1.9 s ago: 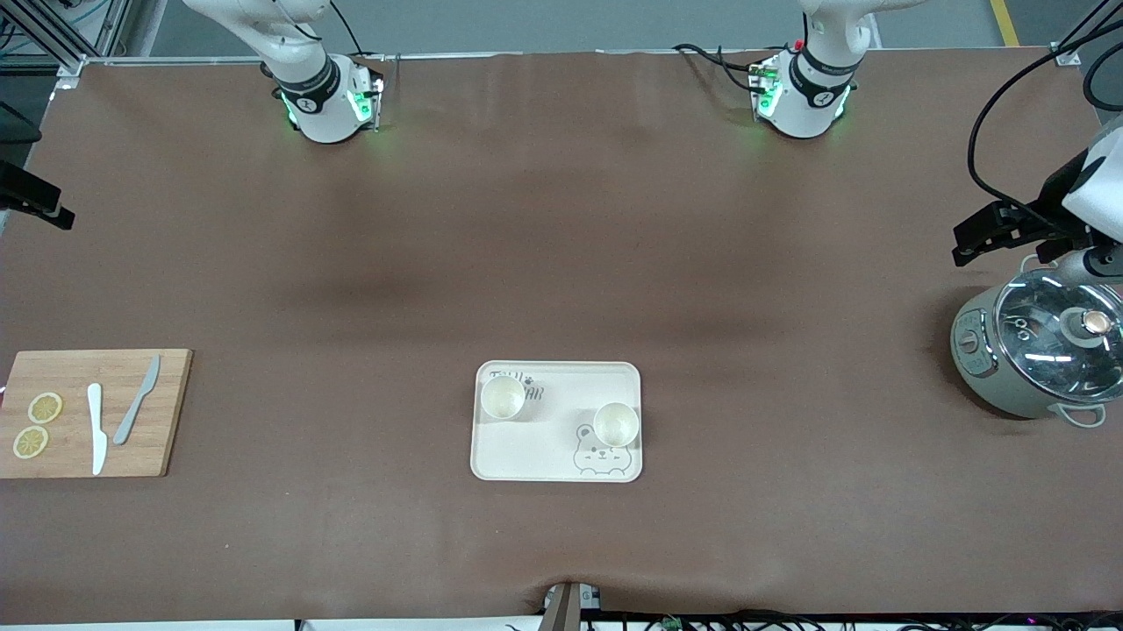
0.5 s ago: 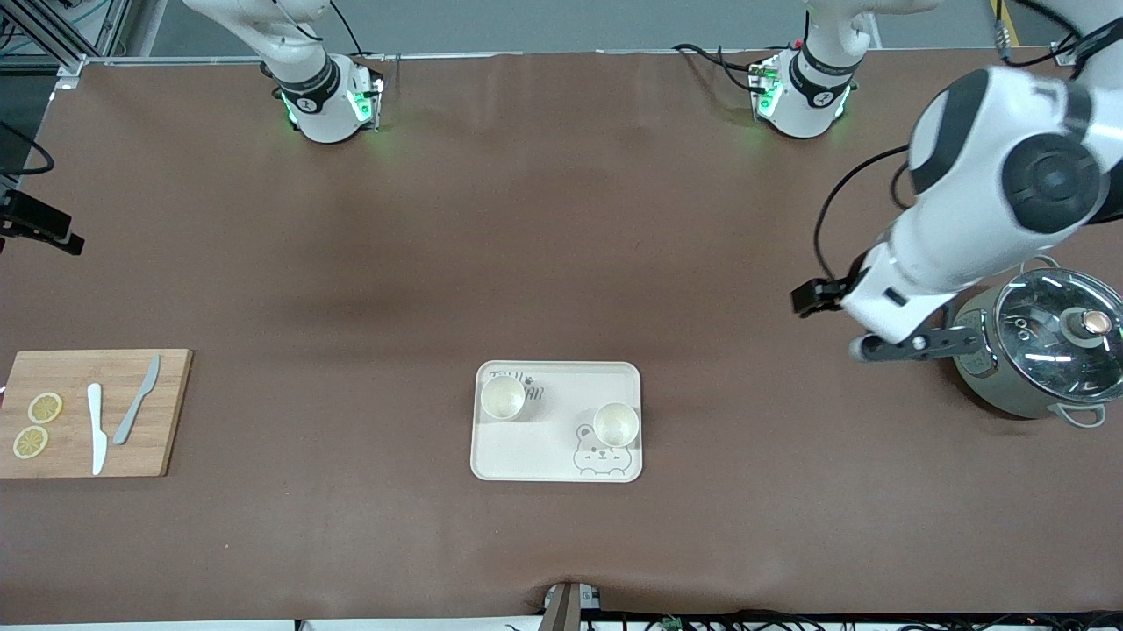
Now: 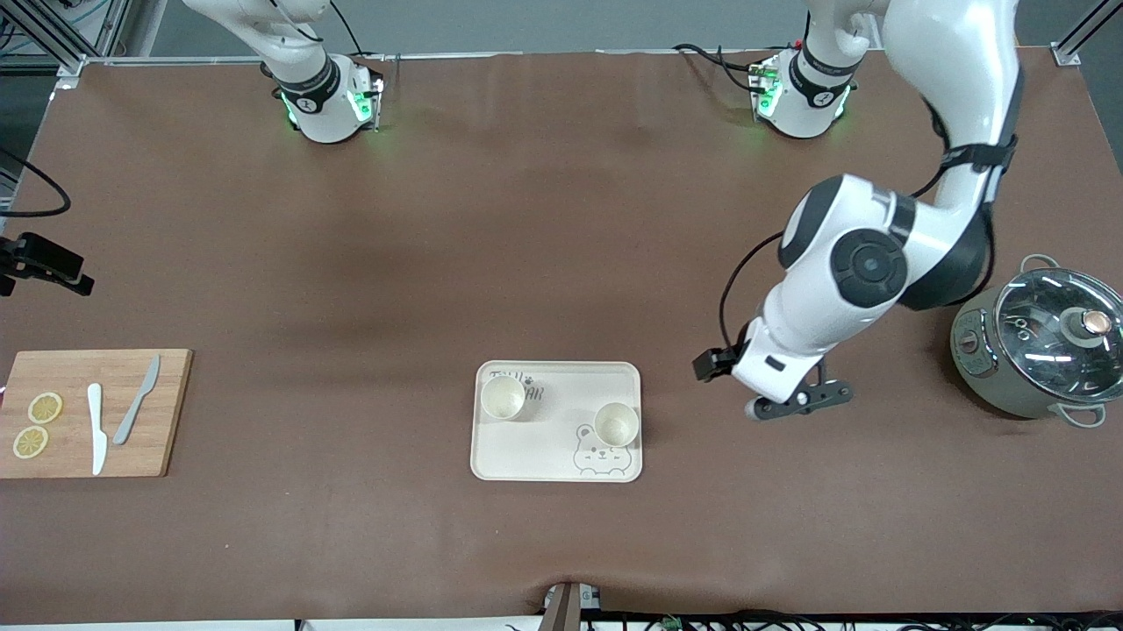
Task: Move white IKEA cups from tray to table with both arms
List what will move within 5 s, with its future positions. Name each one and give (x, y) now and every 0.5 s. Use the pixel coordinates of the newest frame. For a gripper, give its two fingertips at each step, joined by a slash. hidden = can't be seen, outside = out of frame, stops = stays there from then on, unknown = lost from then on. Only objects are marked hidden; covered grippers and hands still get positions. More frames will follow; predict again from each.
white cup: (616, 424) (616, 424) (616, 424) (616, 424) (675, 451) (733, 450) (767, 411) (775, 371) (793, 352) (818, 351) (818, 351)
white cup: (502, 398) (502, 398) (502, 398) (502, 398) (502, 398) (502, 398) (502, 398) (502, 398) (496, 398) (483, 398) (353, 378)
robot's left gripper: (704, 377)/(758, 366) (639, 424)/(685, 411) (619, 425)/(647, 417) (627, 421)/(629, 420) (660, 452)/(661, 452) (749, 443)/(751, 442) (795, 407)/(796, 406) (790, 352)/(791, 351) (801, 343)/(802, 342) (832, 346)/(833, 345) (828, 358)/(849, 346)
robot's right gripper: (15, 290)/(89, 289) (28, 311)/(100, 310) (67, 369)/(136, 365) (168, 416)/(227, 408) (263, 419)/(313, 417) (393, 372)/(440, 387) (452, 364)/(492, 386) (476, 376)/(495, 391) (490, 385)/(491, 385) (465, 385)/(466, 386) (325, 371)/(326, 371)

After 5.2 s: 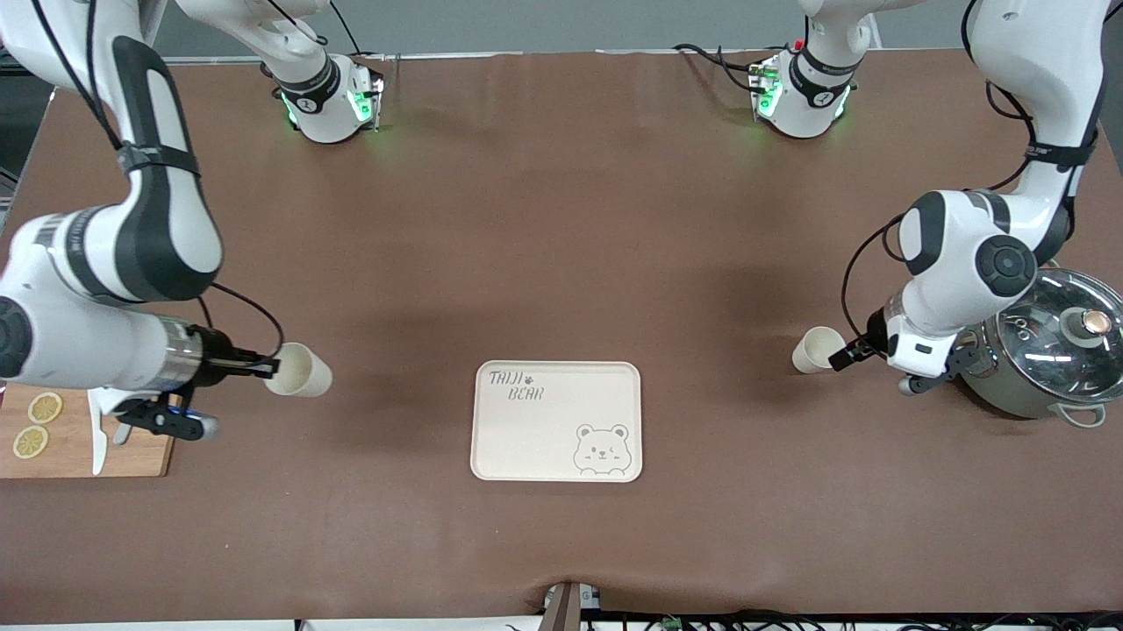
white cup: (298, 370) (212, 345) (233, 334) (253, 323) stops
robot's left gripper: (836, 366)/(869, 347) (861, 375)/(904, 350) (888, 377)/(936, 354) (923, 377)/(982, 366) (979, 330)/(1049, 325) (1006, 289)/(1083, 282) (1019, 256)/(1101, 249) (1003, 200)/(1085, 193) (989, 190)/(1068, 184) (979, 193)/(1057, 189) (979, 192)/(1057, 188)
robot's right gripper: (271, 364)/(272, 364) (186, 343)/(187, 343) (207, 330)/(208, 330) (229, 322)/(230, 322) (211, 318)/(240, 318) (126, 325)/(176, 322) (32, 342)/(102, 333) outside/(61, 229) (25, 218)/(95, 221) (43, 197)/(110, 202) (39, 198)/(105, 205)

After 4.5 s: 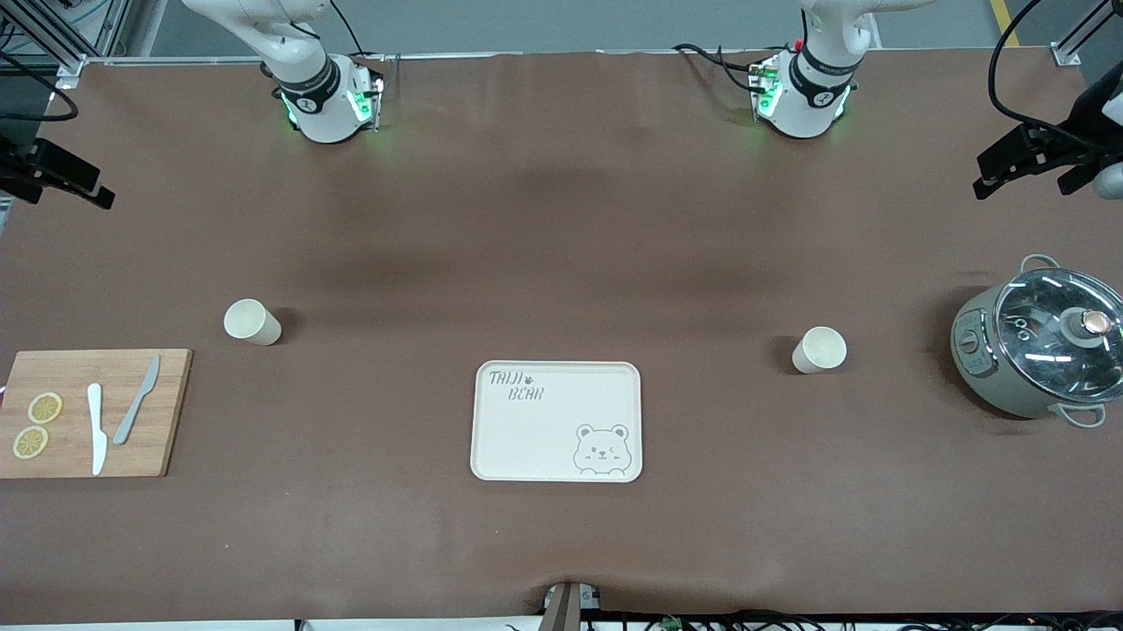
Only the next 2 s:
robot's right gripper: (43, 197)/(110, 202) (39, 198)/(105, 205) (29, 198)/(97, 206) (30, 204)/(97, 212) (18, 207)/(90, 210)

